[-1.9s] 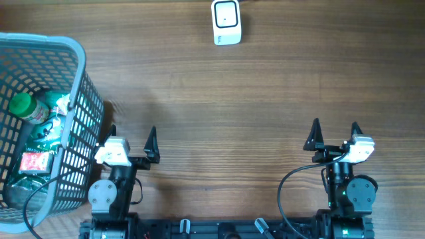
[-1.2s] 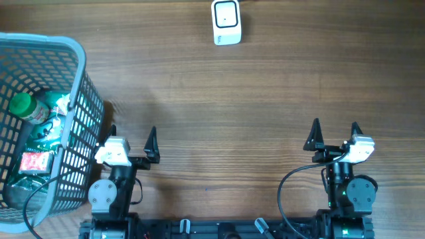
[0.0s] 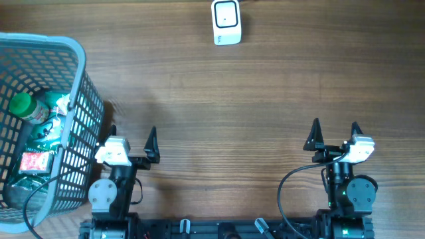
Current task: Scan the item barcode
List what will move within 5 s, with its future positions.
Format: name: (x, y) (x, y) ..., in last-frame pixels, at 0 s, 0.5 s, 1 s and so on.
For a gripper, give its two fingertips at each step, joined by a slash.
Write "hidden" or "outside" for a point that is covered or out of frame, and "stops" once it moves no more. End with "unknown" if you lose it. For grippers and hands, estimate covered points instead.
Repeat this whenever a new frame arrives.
small red tissue pack: (36, 163) (36, 163) hidden (36, 163) hidden hidden hidden (108, 59) (172, 93) (223, 121) (223, 121)
robot's left gripper: (117, 125)/(153, 127) (127, 121)/(162, 129) (105, 80)/(146, 84) outside/(9, 78) (28, 166)/(33, 129) (35, 176)/(39, 143) (9, 154)/(11, 139) (164, 81)/(175, 73) (216, 127)/(241, 121) (8, 108)/(32, 61) (59, 133)/(77, 105)

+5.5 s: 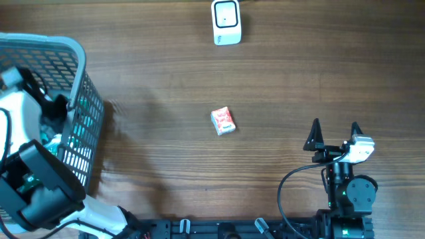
grey plastic basket: (41, 131) (41, 131) (41, 131) (41, 131) (41, 131) (41, 131) (44, 129) (46, 126) stops
teal wipes packet: hidden (118, 48) (247, 114) (246, 116) (246, 119) stops
white and silver pouch: hidden hidden hidden hidden hidden hidden hidden hidden hidden (30, 73) (105, 70)
large green glove bag: (48, 146) (48, 146) (48, 146) (48, 146) (48, 146) (48, 146) (54, 145) (60, 145) stops
robot's left gripper: (76, 125)/(81, 119) (125, 50)/(131, 48) (251, 107)/(256, 107) (188, 72)/(226, 64) (15, 157)/(22, 114) (63, 175)/(76, 143) (62, 171)/(81, 143) (80, 158)/(80, 158) (67, 116)/(67, 116) (20, 81)/(20, 81) (64, 61)/(64, 61)

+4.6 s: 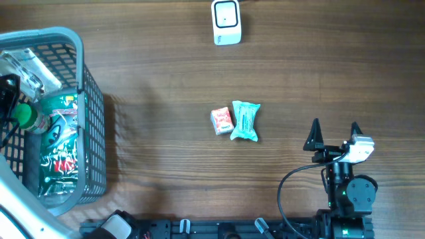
small red tissue pack: (222, 121) (222, 121) (223, 121) (225, 121) (228, 121) stops
white and silver pouch: (30, 73) (124, 69) (182, 89) (207, 108) (206, 112) stops
large green glove bag: (61, 145) (61, 145) (61, 145) (61, 145) (61, 145) (61, 145) (61, 145) (61, 145) (59, 142) (57, 141) (55, 139)
jar with green lid: (31, 119) hidden hidden (31, 119) (31, 119) (31, 119) (31, 119) hidden (28, 110) (26, 109) (24, 107)
robot's left gripper: (16, 77)/(16, 77) (96, 62)/(96, 62) (184, 78)/(184, 78) (194, 97)/(194, 97) (167, 116)/(197, 114) (149, 75)/(188, 72) (2, 141)/(19, 95) (40, 149)/(47, 113) (63, 137)/(95, 124) (42, 152)/(77, 144) (58, 132)/(58, 132)

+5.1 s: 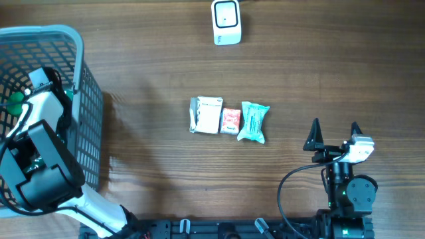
large green glove bag: (54, 138) (35, 99) (76, 75) (185, 98) (249, 119) (261, 127) stops
jar with green lid: (24, 106) (54, 101) (55, 102) (56, 104) (57, 105) (56, 104) (56, 105) (58, 105) (60, 105) (60, 107) (55, 111)
robot's left gripper: (58, 132)/(58, 132) (65, 101)/(65, 101) (52, 94)/(53, 94) (180, 120)/(180, 120) (250, 129)/(250, 130) (253, 129)/(255, 131) (238, 101)/(262, 112) (40, 69)/(80, 38) (34, 120)/(54, 89) (46, 112)/(64, 84) (41, 122)/(56, 94)

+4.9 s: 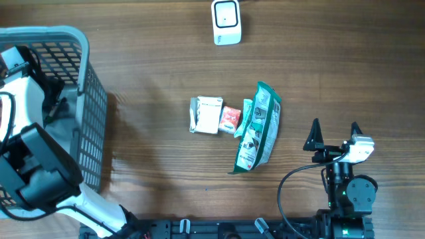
jar with green lid: (54, 111) (60, 113) (95, 102) hidden (177, 141) (175, 140) stops
robot's left gripper: (38, 121)/(54, 93) (49, 124)/(61, 103) (32, 95)/(43, 66) (151, 142)/(173, 126) (162, 146)/(186, 130) (158, 68)/(193, 47) outside outside outside outside (79, 142)/(118, 132)

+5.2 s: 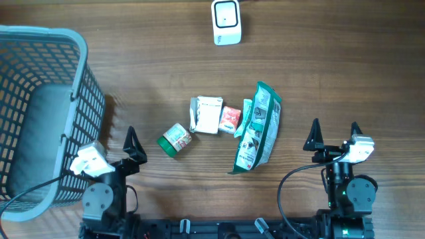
large green glove bag: (258, 129) (258, 129) (258, 129) (258, 129) (258, 129) (258, 129) (259, 131) (261, 132) (260, 133) (254, 139) (234, 159)
robot's left gripper: (97, 139)/(130, 128) (106, 143)/(138, 133) stops
robot's right gripper: (316, 120)/(352, 123) (316, 120)/(352, 123) (316, 120)/(352, 123) (280, 143)/(287, 135) (281, 105)/(310, 125) (243, 128)/(265, 135) (248, 127)/(275, 135) (236, 112)/(268, 118) (254, 96)/(285, 102) (260, 116)/(261, 116) (234, 134)/(234, 134)

